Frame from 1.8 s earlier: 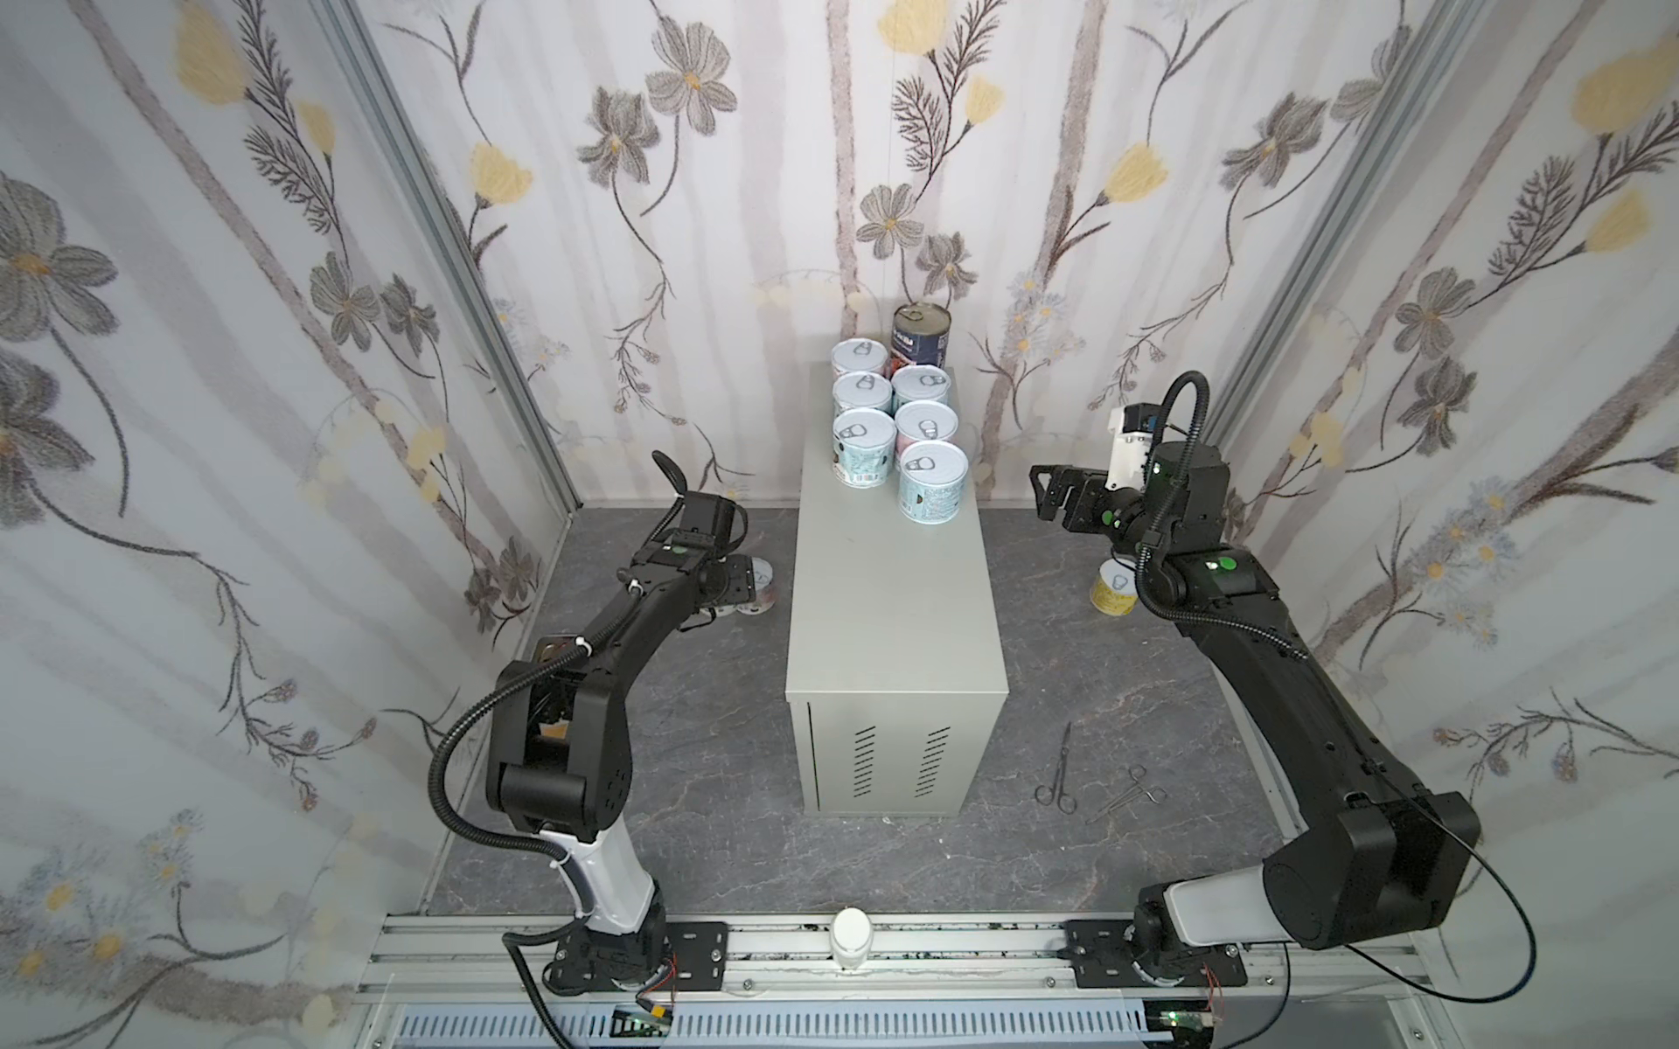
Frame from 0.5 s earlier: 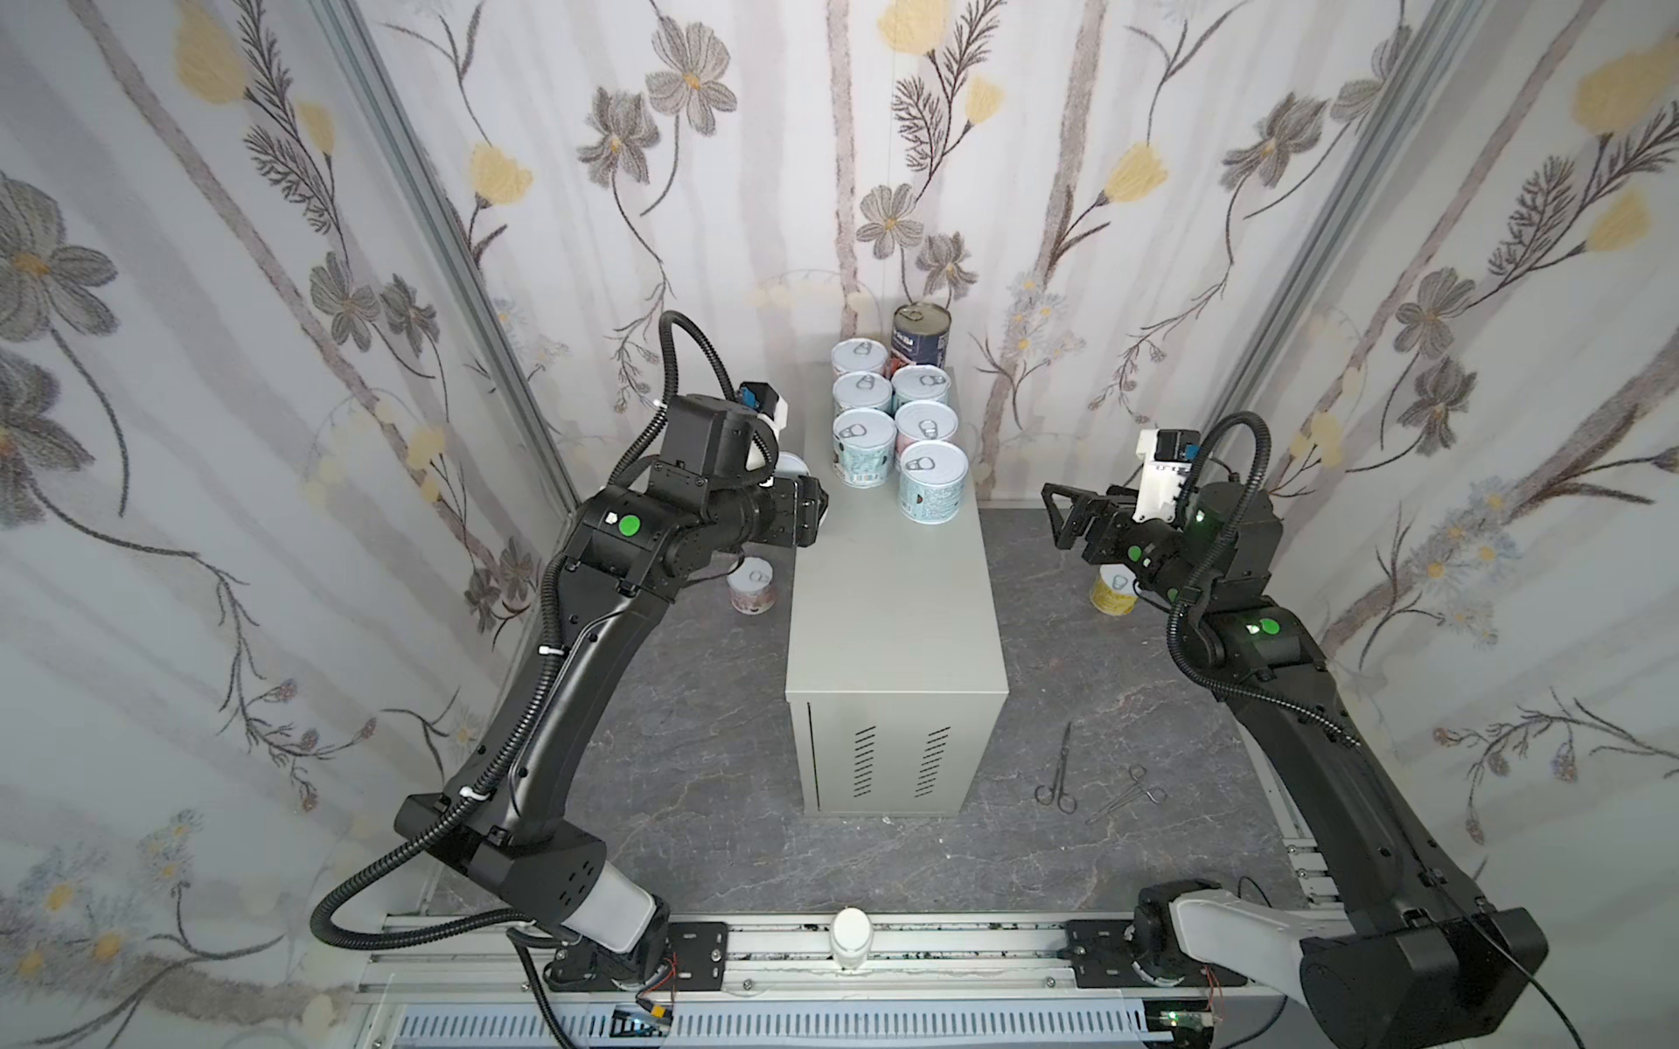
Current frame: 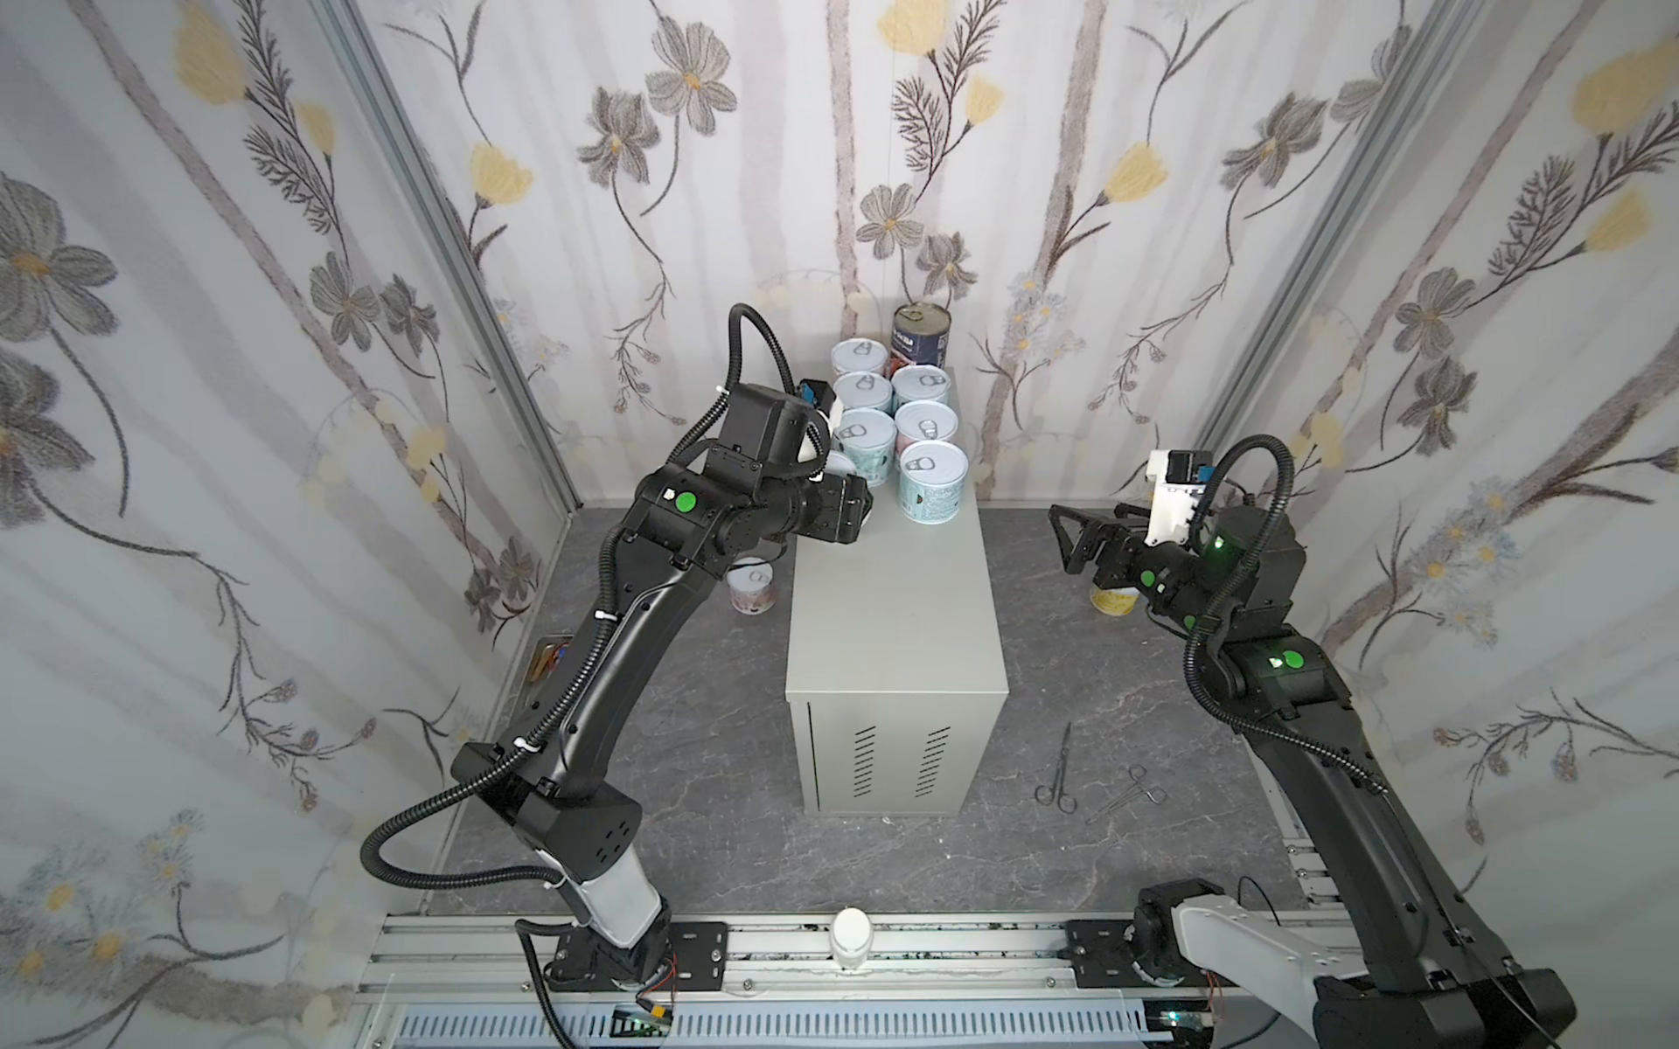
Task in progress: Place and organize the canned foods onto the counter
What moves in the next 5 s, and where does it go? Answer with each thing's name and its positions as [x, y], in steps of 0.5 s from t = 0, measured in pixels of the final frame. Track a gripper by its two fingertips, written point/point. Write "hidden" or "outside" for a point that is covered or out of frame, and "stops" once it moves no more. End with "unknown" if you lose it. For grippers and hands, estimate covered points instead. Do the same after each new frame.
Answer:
green-label can: [829, 490] [839, 496] [842, 498] [842, 498] [842, 498] [842, 498] [846, 499] [854, 500] stops
robot's left gripper: [816, 492]/[870, 505] [822, 487]/[884, 503] [804, 480]/[870, 501] [718, 498]/[766, 507] [728, 493]/[773, 501] [740, 489]/[784, 496] [755, 488]/[797, 493] [772, 487]/[813, 493] [786, 490]/[827, 496] stops
robot's right gripper: [1051, 511]/[1113, 509] [1050, 516]/[1112, 514] [1055, 525]/[1118, 521] [1016, 542]/[1068, 515] [935, 575]/[987, 533] [899, 565]/[962, 527] [894, 548]/[963, 514] [878, 555]/[947, 519] [876, 548]/[947, 515] [876, 537]/[949, 508] [877, 528]/[951, 502]

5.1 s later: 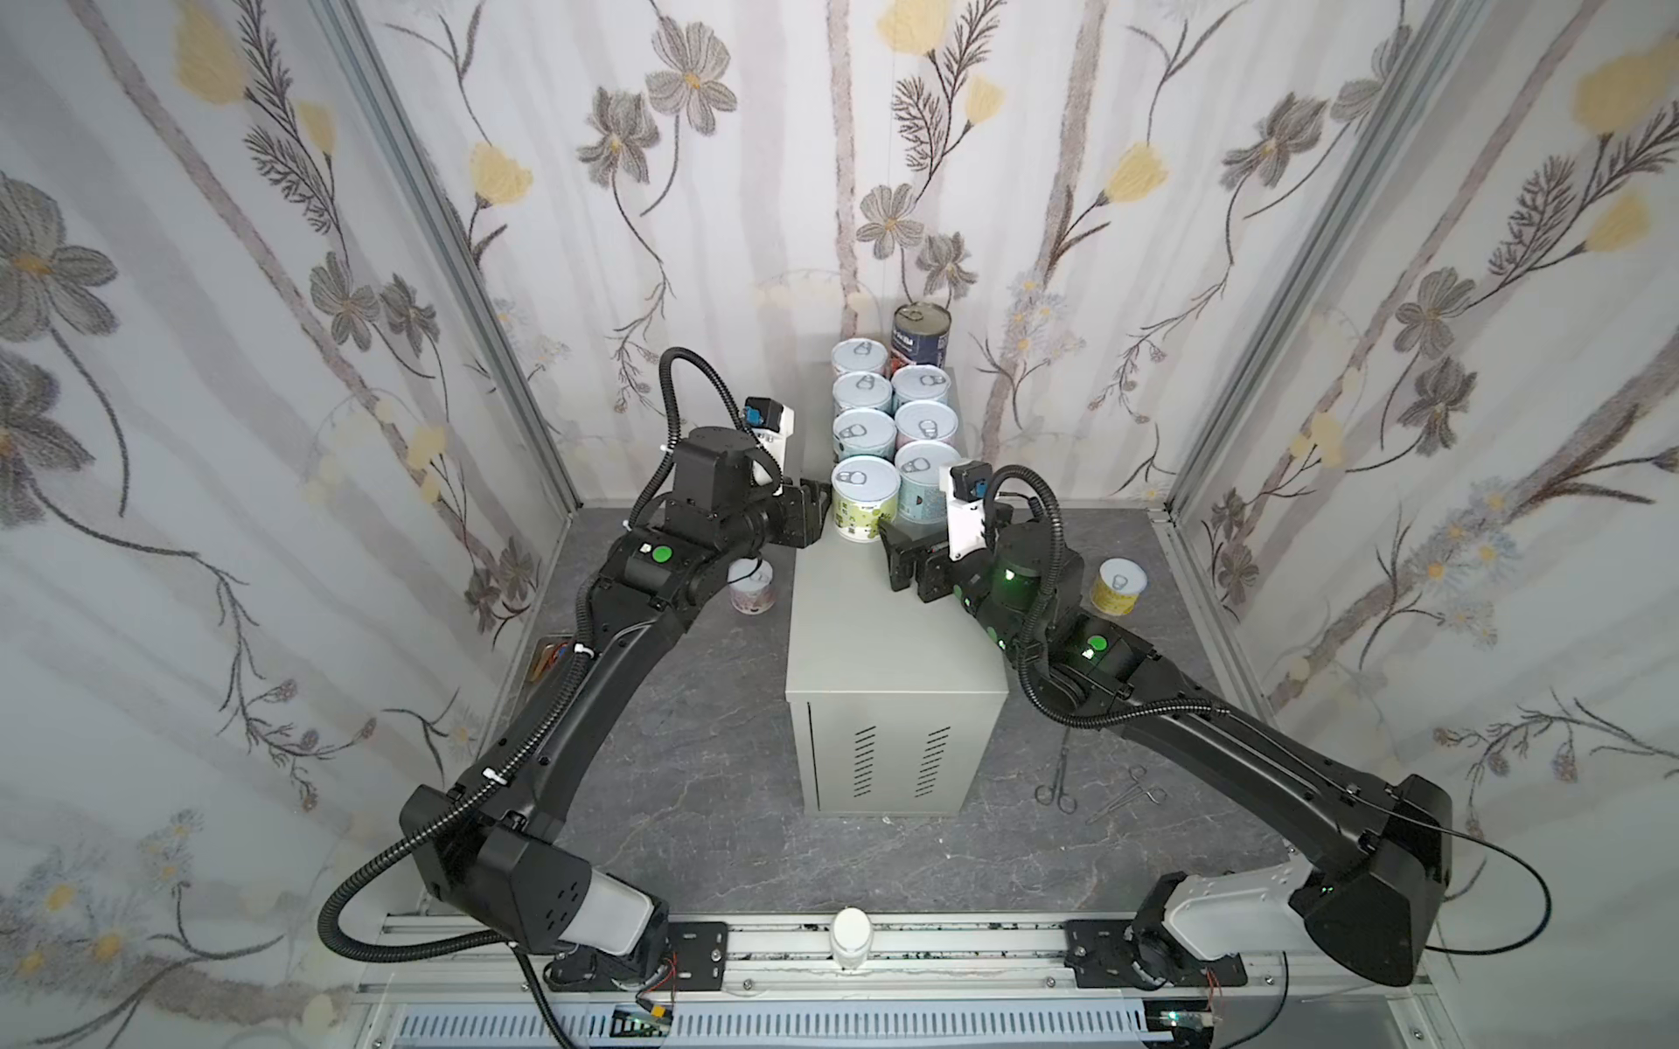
robot's left gripper: [794, 487]/[834, 492] [795, 483]/[835, 489] [788, 486]/[832, 492] [779, 504]/[826, 517] [808, 506]/[850, 522] [815, 504]/[857, 519] [814, 501]/[856, 516] [799, 492]/[850, 511] [726, 459]/[798, 480] [666, 449]/[744, 454] [671, 468]/[744, 470]
robot's right gripper: [881, 523]/[955, 498] [887, 514]/[960, 493] [888, 511]/[961, 491] [888, 510]/[961, 490] [888, 510]/[961, 490] [888, 510]/[961, 490] [889, 509]/[961, 489] [906, 523]/[978, 501] [1054, 538]/[1135, 545] [1130, 563]/[1197, 599] [1125, 558]/[1180, 593]

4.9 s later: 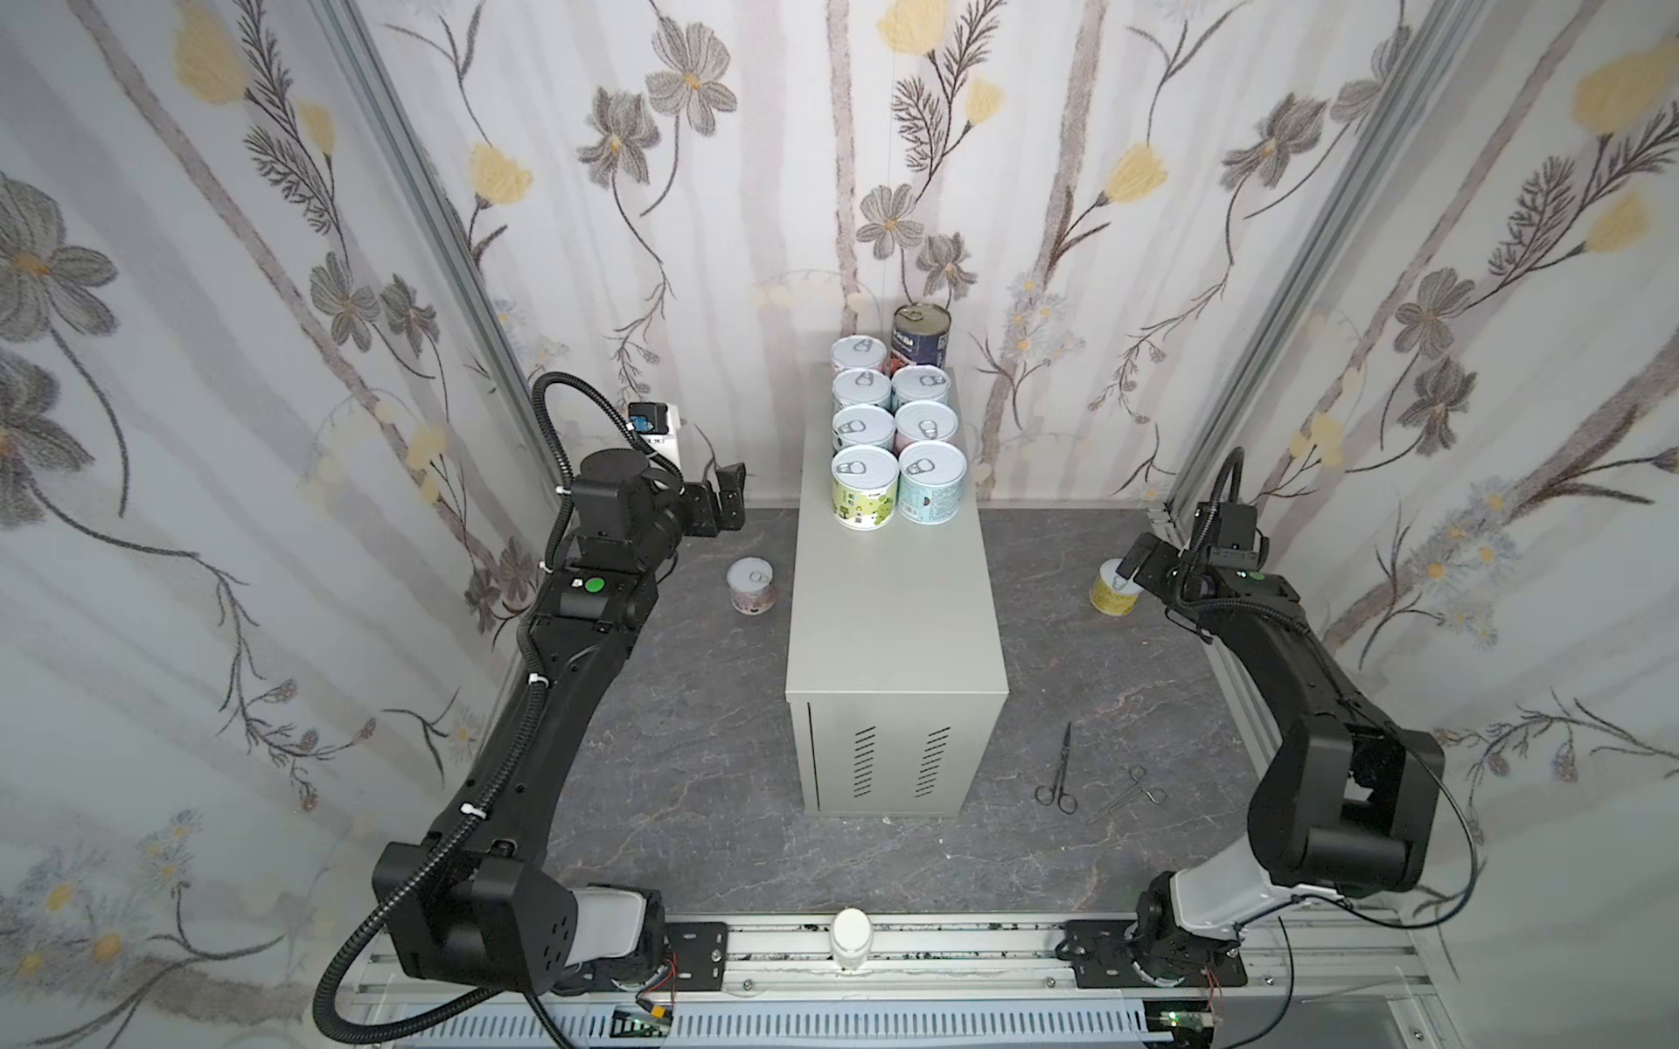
robot's left gripper: [668, 466]/[741, 468] [682, 477]/[751, 479] [695, 476]/[760, 478] [703, 474]/[766, 476] [705, 476]/[768, 478] [704, 482]/[766, 483] [697, 486]/[758, 487] [689, 489]/[750, 488] [679, 483]/[741, 481] stops
robot's right gripper: [1130, 557]/[1186, 593] [1110, 563]/[1162, 595] [1100, 570]/[1151, 599] [1104, 570]/[1148, 593] [1082, 573]/[1127, 590] [1082, 569]/[1128, 587] [1086, 561]/[1127, 585] [1064, 577]/[1103, 602] [1071, 577]/[1117, 616] [1086, 566]/[1123, 602] [1088, 570]/[1117, 598]

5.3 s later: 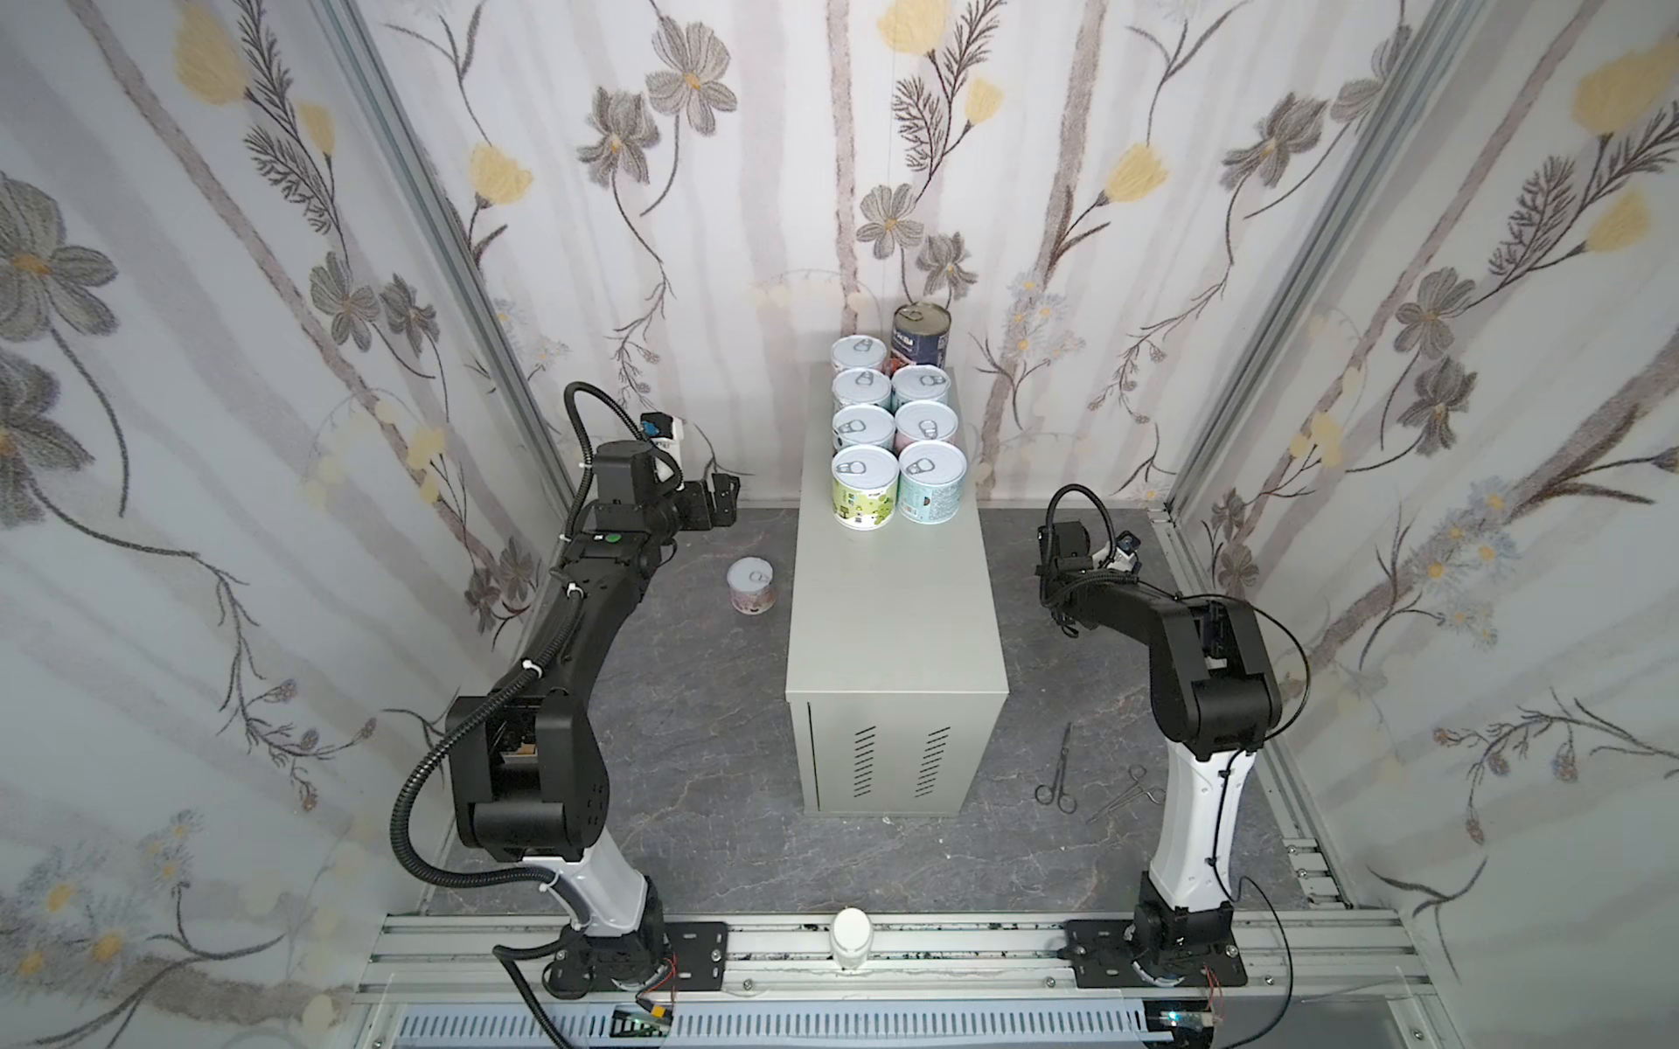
yellow-label can: hidden [1107, 582] [1107, 582] [1107, 582] [1106, 582] [1102, 584] [1079, 603] [1053, 629] stops
robot's right gripper: [1077, 576]/[1105, 602] [1072, 516]/[1127, 543] [1103, 514]/[1165, 530] [1092, 550]/[1148, 567] [1086, 567]/[1135, 577] [1085, 568]/[1128, 575] [1060, 593]/[1103, 600] [1034, 617]/[1078, 625] [1026, 618]/[1073, 626] stops

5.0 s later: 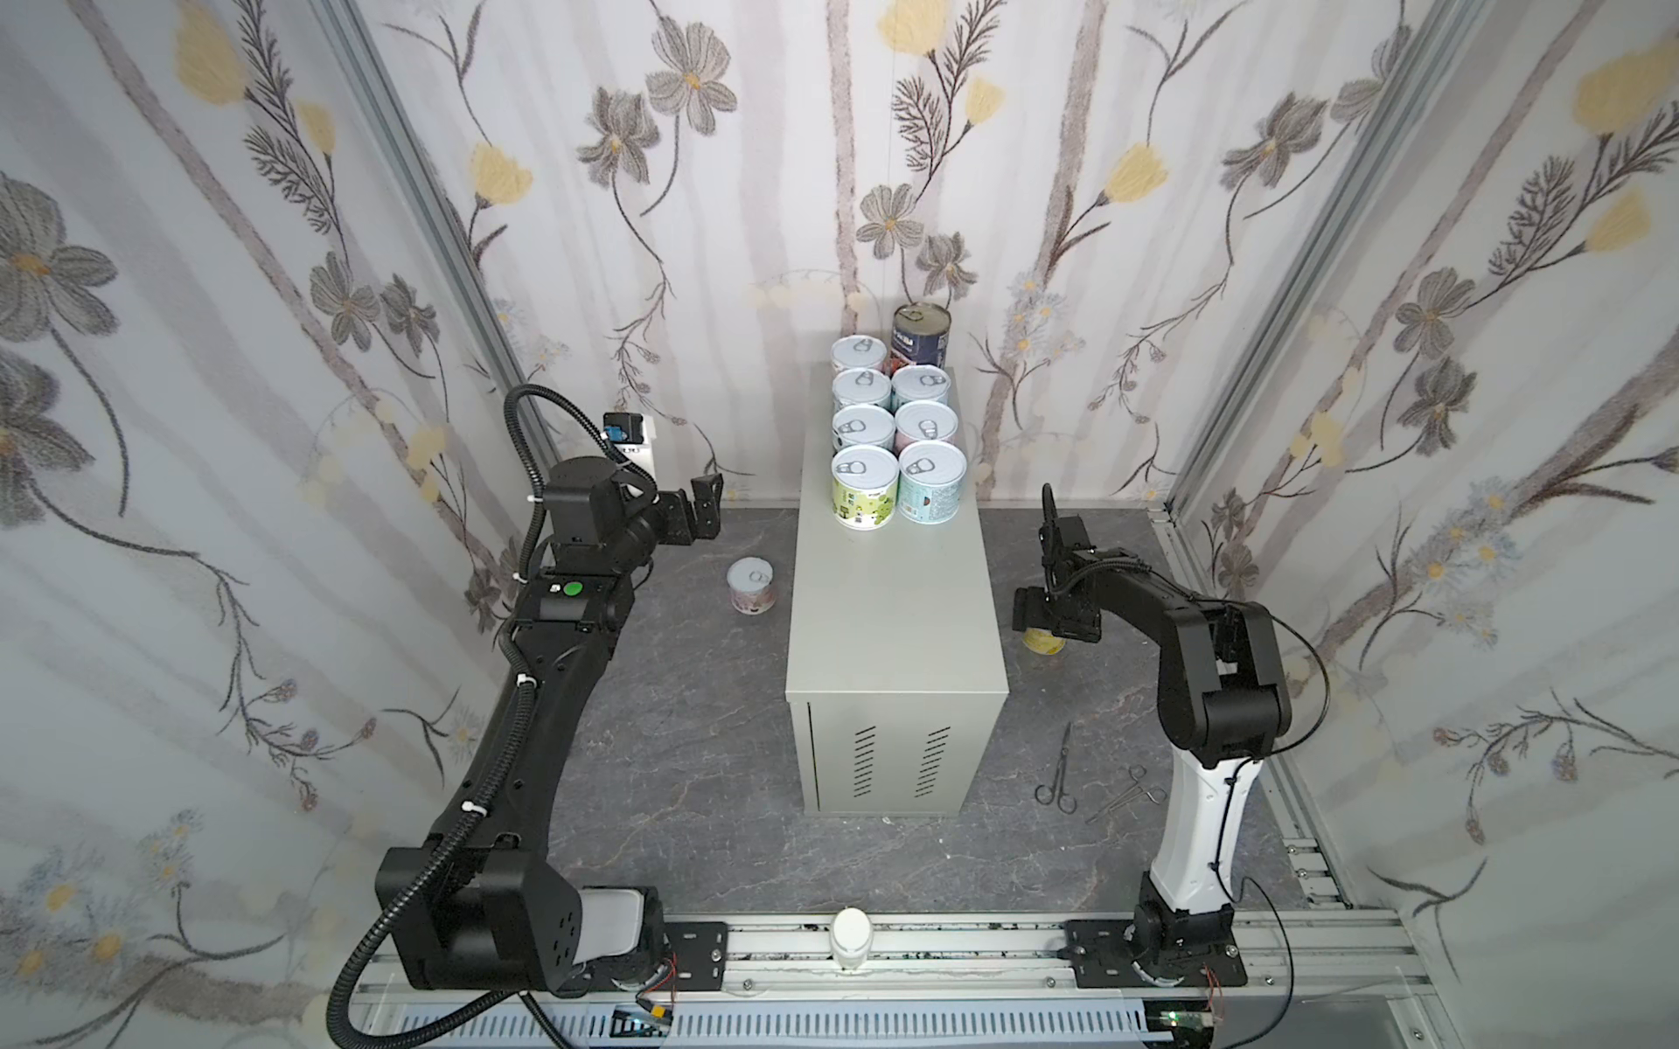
yellow-label can: [1047, 627] [1047, 624] [1061, 600] [1067, 516] [1033, 516] [979, 543] [949, 554] [948, 556] [950, 553] [942, 541] [931, 532]
robot's left gripper: [647, 476]/[719, 478] [648, 476]/[719, 478] [645, 473]/[717, 476] [663, 492]/[734, 498] [666, 490]/[741, 503] [662, 490]/[741, 506] [667, 497]/[746, 516] stops
robot's right gripper: [1022, 625]/[1073, 632] [1025, 625]/[1067, 630] [1039, 598]/[1084, 604] [1045, 511]/[1098, 515] [1008, 516]/[1068, 513] [937, 564]/[996, 548] [915, 565]/[975, 546] [912, 572]/[981, 548] [924, 577]/[984, 559] [919, 565]/[977, 547] [904, 553]/[962, 537]

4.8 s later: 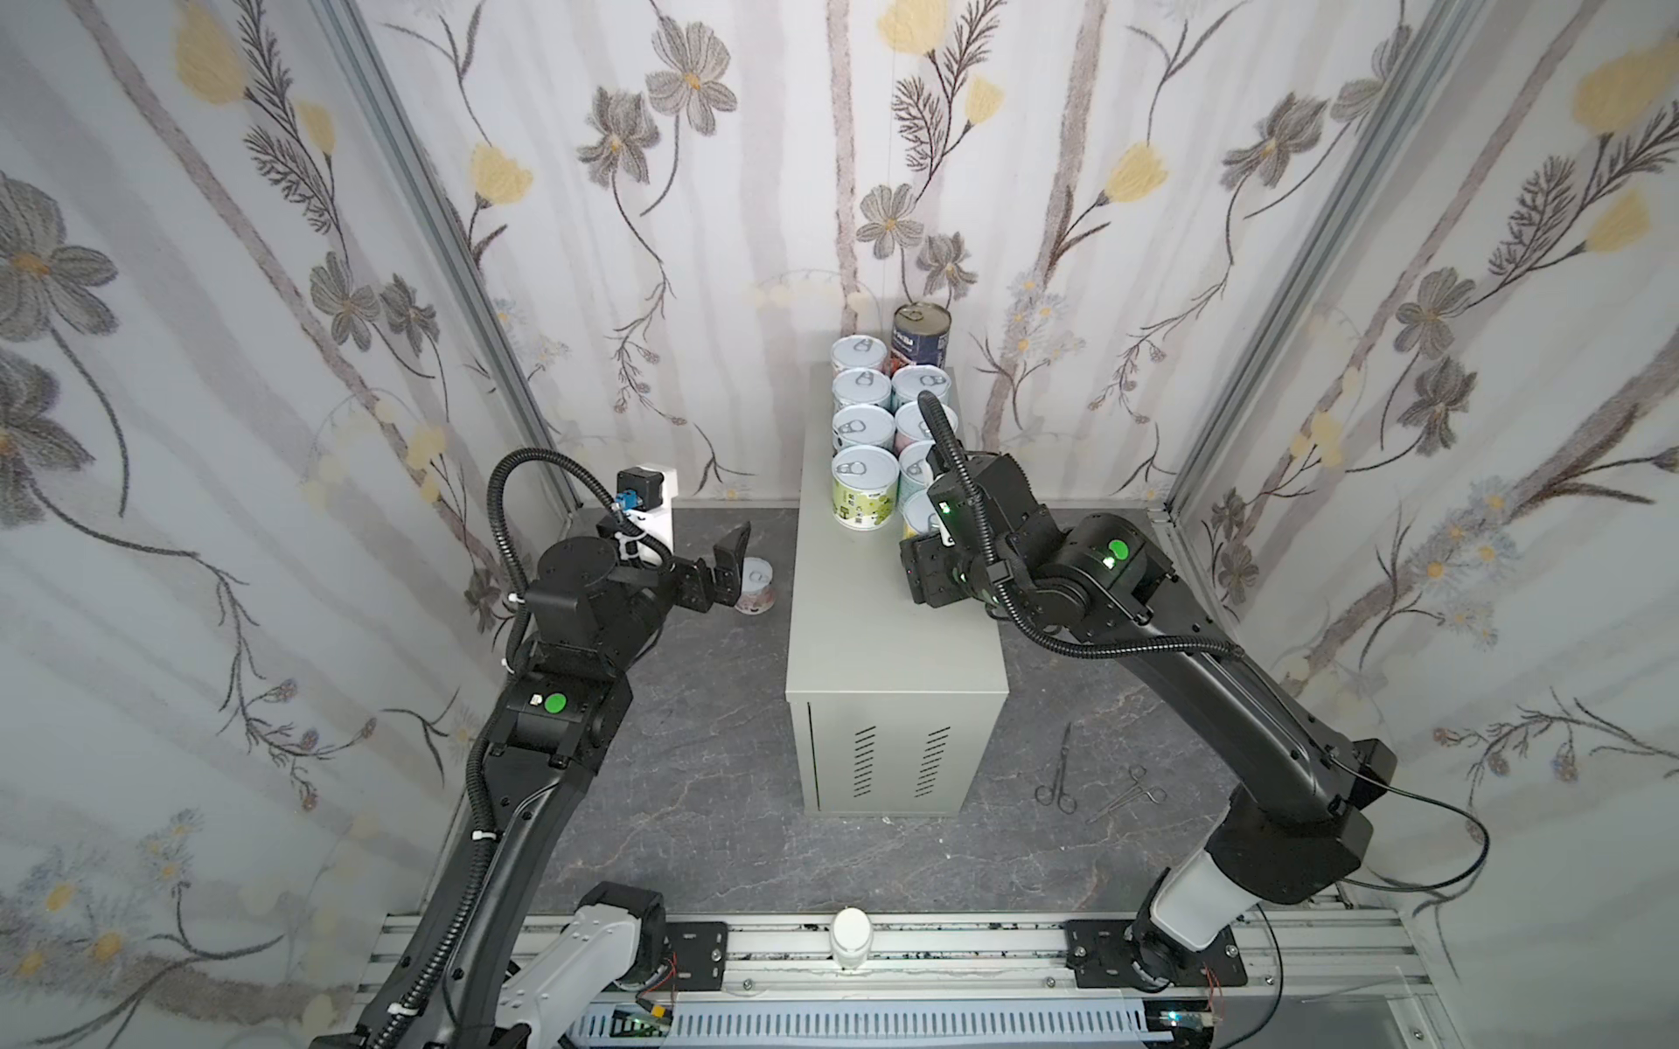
robot's left gripper: [667, 506]/[747, 526] [666, 508]/[747, 530] [666, 512]/[748, 536] [655, 514]/[739, 537] [635, 501]/[715, 502] [666, 545]/[731, 535] [705, 564]/[763, 553] [724, 582]/[780, 575] [729, 590]/[772, 585] [724, 595]/[765, 590] [691, 527]/[741, 525]
robot's right gripper: [909, 557]/[966, 540] [903, 552]/[961, 536] [896, 552]/[975, 531] [926, 551]/[1010, 533] [997, 541]/[1085, 531] [1066, 502]/[1152, 503] [1047, 522]/[1121, 523] [1022, 535]/[1088, 536] [1027, 539]/[1093, 541] [1034, 537]/[1102, 539] [1043, 534]/[1112, 534]

